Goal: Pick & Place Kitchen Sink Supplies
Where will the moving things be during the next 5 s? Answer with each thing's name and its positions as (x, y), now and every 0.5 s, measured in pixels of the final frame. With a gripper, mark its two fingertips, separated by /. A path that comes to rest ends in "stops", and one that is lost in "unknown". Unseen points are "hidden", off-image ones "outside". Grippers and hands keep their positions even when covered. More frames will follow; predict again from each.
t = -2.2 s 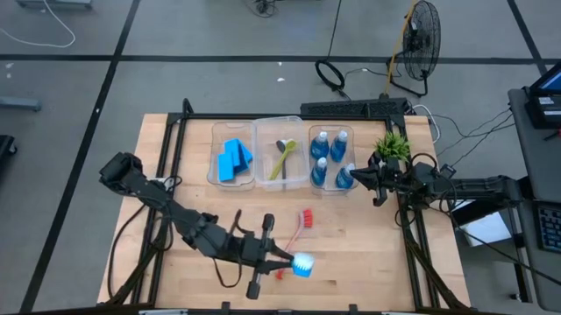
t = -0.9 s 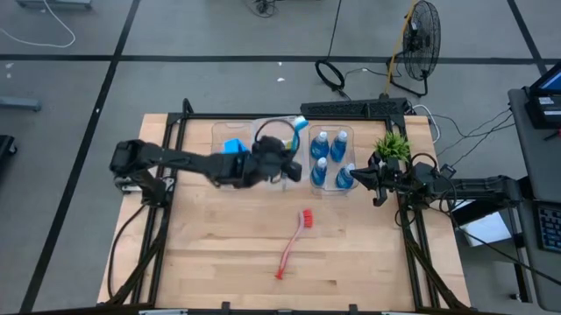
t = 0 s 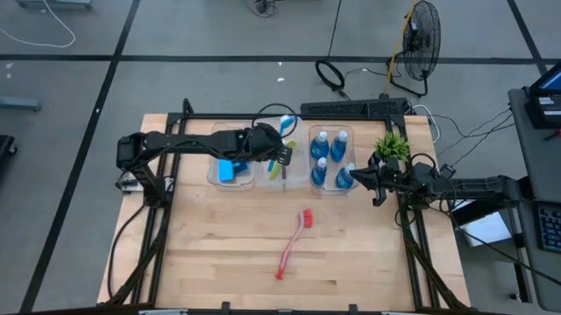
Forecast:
blue dish brush: (280, 142) (280, 149) (280, 154) (281, 157) (283, 161) stops
robot's left gripper: (278, 146)/(278, 146) (278, 152)/(279, 152) (275, 157)/(276, 157) (275, 155)/(277, 157) (280, 153)/(283, 154) (298, 161)/(301, 164) (293, 207)/(295, 211) (299, 233)/(302, 237) (296, 236)/(305, 243) (292, 238)/(303, 247) (291, 236)/(301, 244)

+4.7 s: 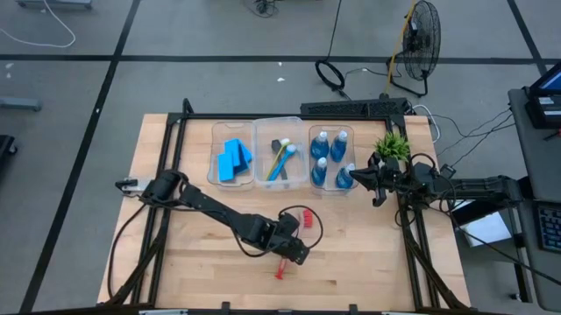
red dish brush: (295, 241) (295, 241) (295, 241) (296, 244) (300, 259) (302, 264) (299, 240) (290, 193) (283, 145) (284, 131) (287, 136)
robot's left gripper: (292, 236)/(302, 244) (288, 237)/(298, 245) (287, 241)/(295, 247) (289, 245)/(291, 246) (300, 258)/(300, 261) (298, 267)/(298, 269) (298, 251)/(299, 253) (283, 188)/(285, 189) (280, 140)/(282, 141) (279, 132)/(281, 133) (284, 136)/(286, 138)

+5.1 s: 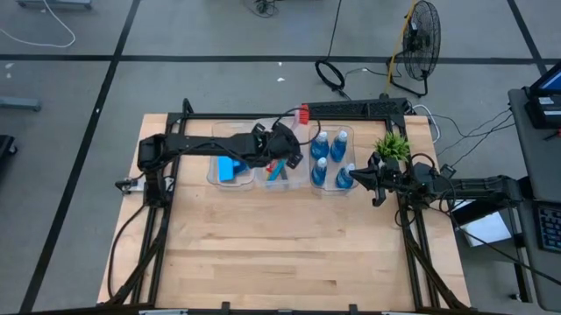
red dish brush: (288, 136) (286, 140) (284, 142) (283, 146) stops
robot's left gripper: (283, 137)/(285, 138) (281, 140)/(283, 142) (281, 143)/(283, 144) (278, 142)/(283, 145) (277, 131)/(287, 139) (270, 128)/(280, 139) (259, 136)/(268, 148) (249, 137)/(258, 150) (233, 148)/(240, 161) (217, 155)/(221, 167) (212, 161)/(215, 172)
robot's right gripper: (350, 172)/(350, 172) (350, 173)/(350, 172) (350, 172)/(350, 172) (350, 172)/(350, 172) (350, 172)/(350, 172) (350, 172)/(350, 172) (350, 172)/(350, 172) (351, 184)/(351, 184) stops

